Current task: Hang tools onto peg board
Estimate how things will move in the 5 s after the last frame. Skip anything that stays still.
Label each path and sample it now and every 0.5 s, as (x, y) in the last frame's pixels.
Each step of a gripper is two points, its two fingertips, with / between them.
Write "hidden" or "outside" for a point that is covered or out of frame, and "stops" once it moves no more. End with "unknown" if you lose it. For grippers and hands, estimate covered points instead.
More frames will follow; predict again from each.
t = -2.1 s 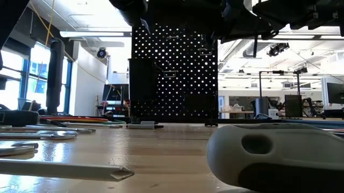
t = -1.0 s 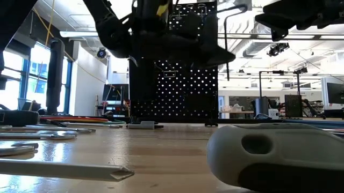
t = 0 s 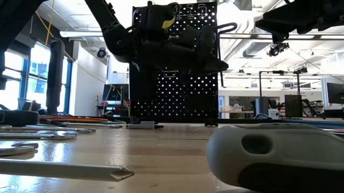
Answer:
blue T-handle hex key: (219, 51) (217, 53) (215, 56) (214, 59) stops
robot's left gripper: (227, 63)/(227, 63) (225, 65)/(225, 65) (222, 69)/(222, 68) (221, 70)/(223, 68) (218, 77)/(225, 70) (221, 83)/(228, 75) (217, 97)/(227, 90) (221, 95)/(231, 87) (222, 94)/(233, 86) stops
robot's right gripper: (263, 16)/(256, 23) (263, 17)/(256, 24) (263, 18)/(256, 25) (263, 18)/(256, 25) (262, 21)/(255, 28) (252, 39)/(248, 44) (238, 57)/(235, 60) (224, 62)/(223, 65) (217, 57)/(217, 60) (210, 60)/(210, 63) (210, 63)/(210, 63)

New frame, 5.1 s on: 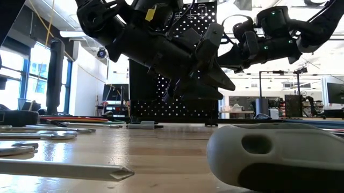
robot's right gripper: (210, 63)/(210, 63) (217, 65)/(217, 65) (223, 63)/(222, 66) (214, 64)/(214, 67) (210, 67)/(210, 69) (206, 69)/(206, 69) (206, 68)/(206, 68) (204, 63)/(204, 63) (206, 66)/(206, 66) (204, 72)/(204, 72) (204, 72)/(205, 72)

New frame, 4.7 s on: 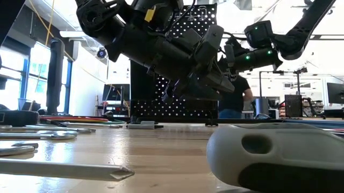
robot's left gripper: (221, 94)/(232, 87) (221, 94)/(232, 87) (222, 97)/(233, 89) (219, 106)/(231, 97) (215, 111)/(228, 103) (176, 88)/(185, 87) (118, 76)/(122, 82) (136, 84)/(135, 86) (162, 69)/(159, 60) (204, 109)/(203, 101) (244, 134)/(251, 130)
robot's right gripper: (204, 71)/(204, 72) (204, 72)/(205, 73) (204, 74)/(206, 78) (204, 74)/(206, 79) (214, 64)/(215, 70) (230, 56)/(229, 63) (243, 48)/(236, 57) (273, 24)/(256, 44) (307, 49)/(281, 81) (299, 90)/(290, 102) (304, 134)/(304, 138)

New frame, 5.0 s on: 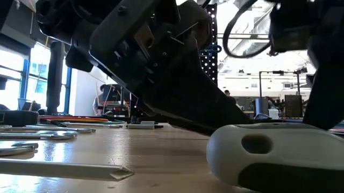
black pliers: hidden hidden (246, 135) (236, 135) (236, 123) (239, 132) (237, 133) (231, 132) (236, 127) (236, 133) (235, 133)
robot's left gripper: (244, 134)/(251, 130) (244, 136)/(250, 131) (240, 138)/(246, 133) (220, 138)/(223, 134) (167, 99)/(166, 93) (164, 84)/(163, 68) (184, 113)/(185, 99) (187, 117)/(189, 103) (186, 122)/(191, 109) (191, 114)/(197, 100) (188, 118)/(196, 105)
robot's right gripper: (304, 134)/(304, 138) (292, 165)/(292, 163) (260, 154)/(259, 150) (253, 150)/(252, 147) (244, 120)/(244, 119) (234, 109)/(234, 109) (236, 129)/(237, 124) (235, 143)/(235, 141) (234, 118)/(235, 117) (231, 105)/(231, 104) (235, 119)/(236, 118)

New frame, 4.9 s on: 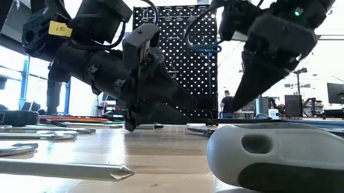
black pliers: (236, 133) (230, 135) (230, 135) (230, 135) (230, 135) (229, 132) (231, 126) (232, 122) (232, 113) (230, 97) (228, 88)
robot's left gripper: (188, 118)/(196, 105) (186, 121)/(194, 108) (182, 127)/(190, 117) (177, 130)/(181, 131) (172, 143)/(172, 149) (170, 149)/(168, 152) (173, 137)/(173, 139) (175, 136)/(175, 136) (176, 135)/(176, 135) (174, 116)/(173, 117) (156, 20)/(153, 13)
robot's right gripper: (233, 110)/(233, 110) (244, 150)/(245, 148) (244, 150)/(244, 147) (243, 150)/(242, 148) (238, 149)/(237, 147) (234, 140)/(234, 138) (234, 110)/(232, 106) (242, 114)/(238, 108) (233, 120)/(231, 118) (231, 118)/(230, 117) (216, 46)/(216, 47)

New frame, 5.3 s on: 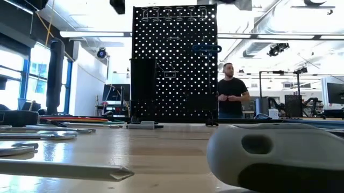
black pliers: hidden hidden hidden hidden hidden hidden hidden hidden (170, 5) (172, 8) (174, 12)
robot's right gripper: outside outside outside outside outside outside outside (208, 28)/(211, 28) (227, 82)/(227, 79) (222, 93)/(222, 89) (221, 99)/(220, 95)

